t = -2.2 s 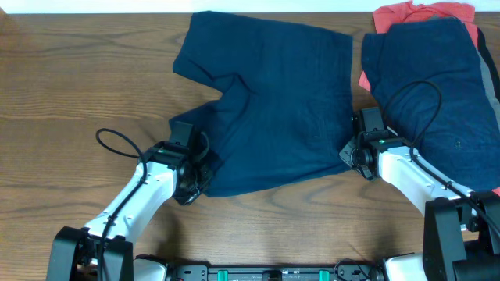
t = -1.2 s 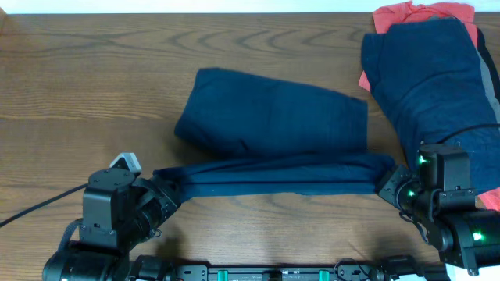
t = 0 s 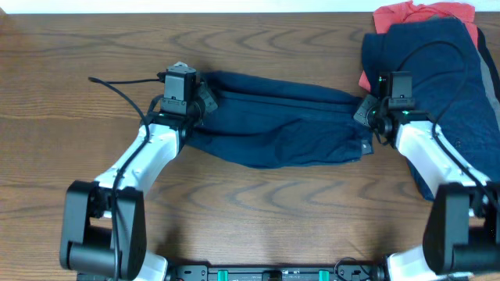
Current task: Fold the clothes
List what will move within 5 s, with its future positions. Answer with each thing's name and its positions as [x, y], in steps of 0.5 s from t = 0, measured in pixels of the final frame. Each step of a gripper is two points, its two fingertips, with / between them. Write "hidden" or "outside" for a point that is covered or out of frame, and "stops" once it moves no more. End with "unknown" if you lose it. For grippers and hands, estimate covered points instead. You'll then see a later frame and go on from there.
navy blue shorts: [275, 122] [275, 122] [275, 122] [275, 122] [277, 125] [279, 124] [290, 121] [294, 120] [288, 119] [277, 118] [267, 126]
robot's left gripper: [205, 93]/[206, 92] [184, 92]/[214, 77] [170, 98]/[204, 85] [181, 134]/[213, 125] [185, 152]/[214, 146] [185, 153]/[214, 147] [185, 153]/[214, 147] [176, 146]/[206, 139] [144, 136]/[177, 124] stops
robot's right gripper: [367, 112]/[367, 112] [355, 90]/[385, 107] [354, 96]/[388, 110] [323, 144]/[352, 151] [319, 137]/[348, 145] [315, 97]/[343, 104] [347, 87]/[374, 98] [323, 106]/[351, 113] [296, 115]/[326, 117] [280, 121]/[309, 116] [260, 123]/[289, 114]

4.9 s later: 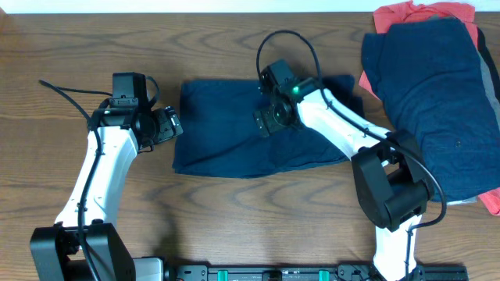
navy blue shorts: [267, 126] [267, 126] [267, 126] [267, 126] [267, 126] [268, 126] [270, 125] [274, 125] [278, 124] [275, 123] [263, 122]
robot's left gripper: [142, 136]/[175, 124] [152, 138]/[185, 129] [159, 138]/[190, 131] [179, 120]/[179, 120] [190, 127]/[191, 127] [194, 125]/[195, 125] [194, 125]/[195, 125] [194, 125]/[195, 125] [195, 125]/[195, 125] [212, 128]/[212, 128] [216, 129]/[217, 129]
robot's right gripper: [261, 127]/[290, 117] [296, 104]/[326, 102] [323, 113]/[346, 114] [339, 113]/[351, 114] [340, 110]/[352, 112] [349, 110]/[365, 114] [347, 121]/[372, 126] [332, 118]/[348, 124] [347, 130]/[347, 131] [348, 93]/[348, 93] [270, 93]/[270, 93]

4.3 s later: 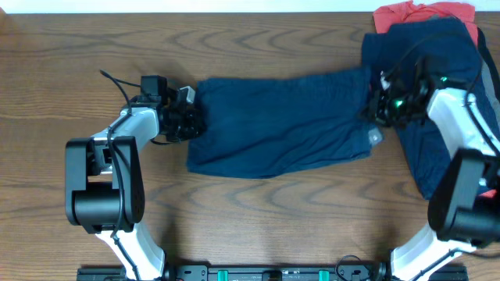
navy blue shorts: [280, 124] [268, 123] [256, 121] [245, 119] [240, 122] [234, 124] [228, 125] [228, 125] [229, 125] [229, 121] [217, 100]
robot's left gripper: [205, 127]/[206, 127] [216, 129]/[217, 129] [216, 129]/[217, 129] [216, 129]/[217, 129] [206, 135]/[218, 133] [178, 129]/[200, 121] [119, 135]/[141, 115] [137, 132]/[162, 117] [178, 141]/[205, 130] [189, 141]/[208, 130] [209, 125]/[210, 125]
robot's right gripper: [360, 112]/[360, 112] [298, 87]/[298, 87] [244, 94]/[244, 94] [225, 107]/[225, 107] [219, 111]/[220, 111] [217, 111]/[218, 111] [180, 143]/[210, 132] [243, 113]/[276, 107] [283, 97]/[317, 98] [286, 97]/[320, 98] [288, 101]/[322, 101]

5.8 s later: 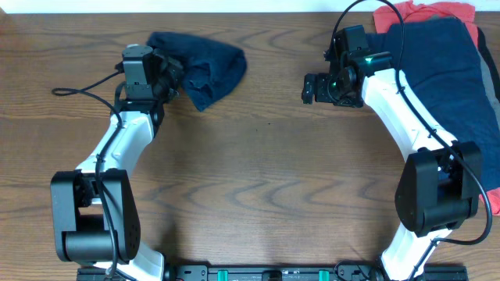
navy blue shorts: [197, 67] [171, 58] [163, 57] [160, 56] [149, 56] [144, 56] [142, 54] [140, 54] [136, 55] [131, 56] [131, 56]
robot's left gripper: [173, 61]/[173, 60] [151, 70]/[151, 69] [149, 76]/[149, 75] [145, 73]/[145, 72] [134, 76]/[134, 76] [131, 74]/[131, 73] [130, 75]/[131, 74] [128, 75]/[129, 75] [123, 77]/[123, 76] [116, 80]/[121, 52] [88, 38]/[115, 16]
robot's right gripper: [304, 95]/[338, 99] [303, 94]/[338, 98] [303, 91]/[337, 95] [303, 91]/[337, 95] [303, 90]/[337, 94] [303, 90]/[337, 94] [303, 90]/[337, 94] [303, 90]/[337, 94] [304, 90]/[338, 94] [306, 87]/[341, 91] outside

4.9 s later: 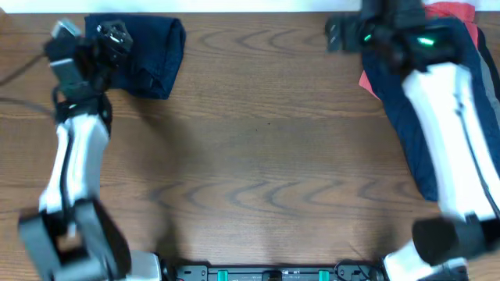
robot's left gripper: [98, 45]/[119, 20] [75, 34]/[110, 16] [76, 34]/[110, 16] [76, 35]/[110, 17] [76, 35]/[110, 17] [76, 35]/[110, 17] [76, 35]/[110, 17] [76, 35]/[110, 17] [76, 35]/[111, 17] [112, 88]/[150, 76] [132, 150]/[171, 146]
robot's right gripper: [330, 20]/[376, 13] [432, 2]/outside outside [481, 84]/outside [403, 132]/[462, 132] [377, 147]/[427, 143] [364, 156]/[408, 153] stops

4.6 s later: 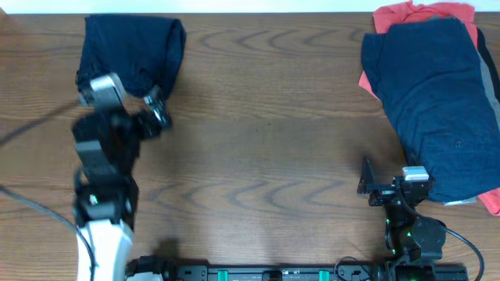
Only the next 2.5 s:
robot's left gripper: [118, 98]/[159, 90] [133, 155]/[172, 150] [132, 159]/[172, 155] stops

